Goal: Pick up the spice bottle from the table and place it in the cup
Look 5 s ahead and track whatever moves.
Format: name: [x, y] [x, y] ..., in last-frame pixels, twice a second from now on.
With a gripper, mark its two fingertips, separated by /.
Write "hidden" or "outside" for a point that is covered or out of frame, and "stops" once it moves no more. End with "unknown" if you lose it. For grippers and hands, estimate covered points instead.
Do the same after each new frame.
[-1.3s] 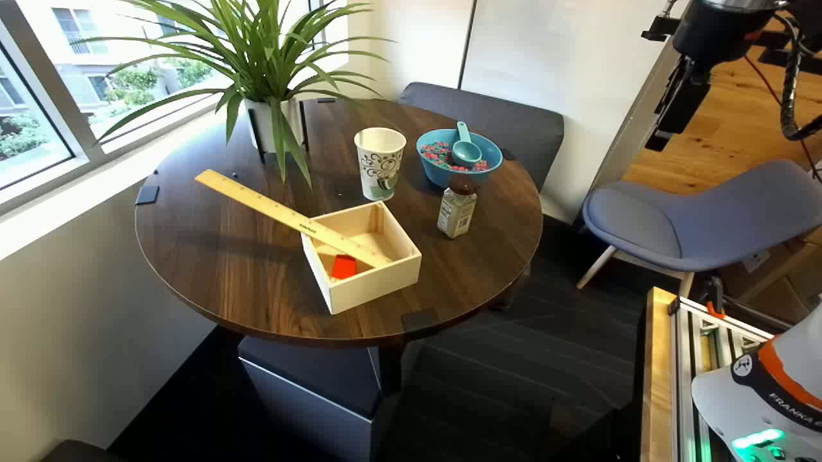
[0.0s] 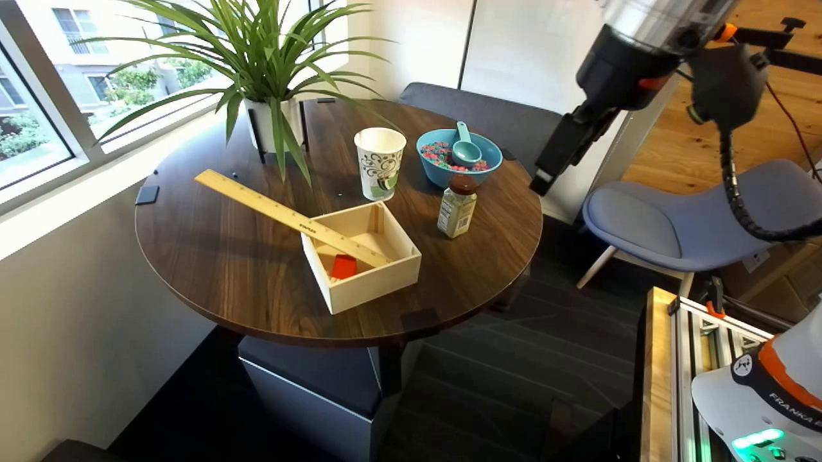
spice bottle with brown cap: [457, 207] [457, 207] [457, 207] [457, 207] [457, 207] [458, 206] [456, 198] [430, 154] [403, 110] [390, 103] [385, 99]
gripper: [564, 162]/[535, 190] [535, 167]/[505, 195] [522, 184]/[480, 200] [485, 189]/[443, 202] [476, 180]/[442, 198] [473, 183]/[445, 198] [468, 182]/[450, 191] [458, 132]/[437, 141] [418, 86]/[392, 90] [411, 89]/[385, 92] [395, 71]/[369, 74]

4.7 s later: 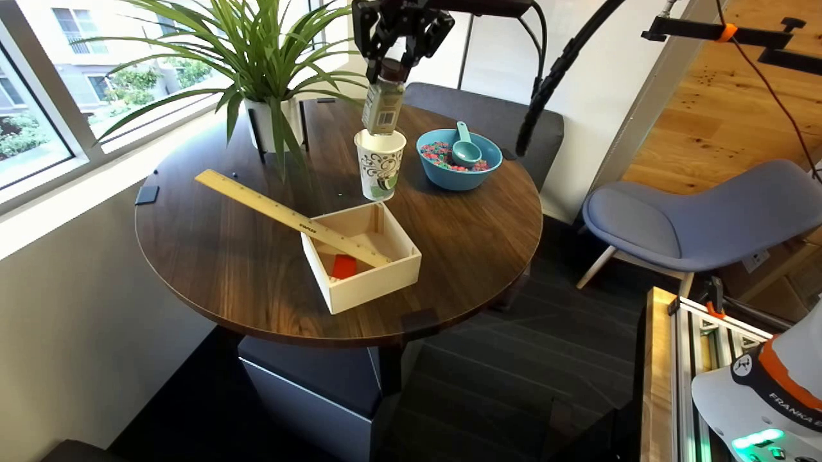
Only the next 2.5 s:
spice bottle with brown cap: [384, 99] [386, 104] [392, 127] [383, 148] stops
gripper: [399, 77]/[373, 78] [399, 83]/[374, 88] [402, 104]/[378, 111] [392, 129]/[368, 135] [383, 121]/[359, 124] [394, 128]/[370, 133]

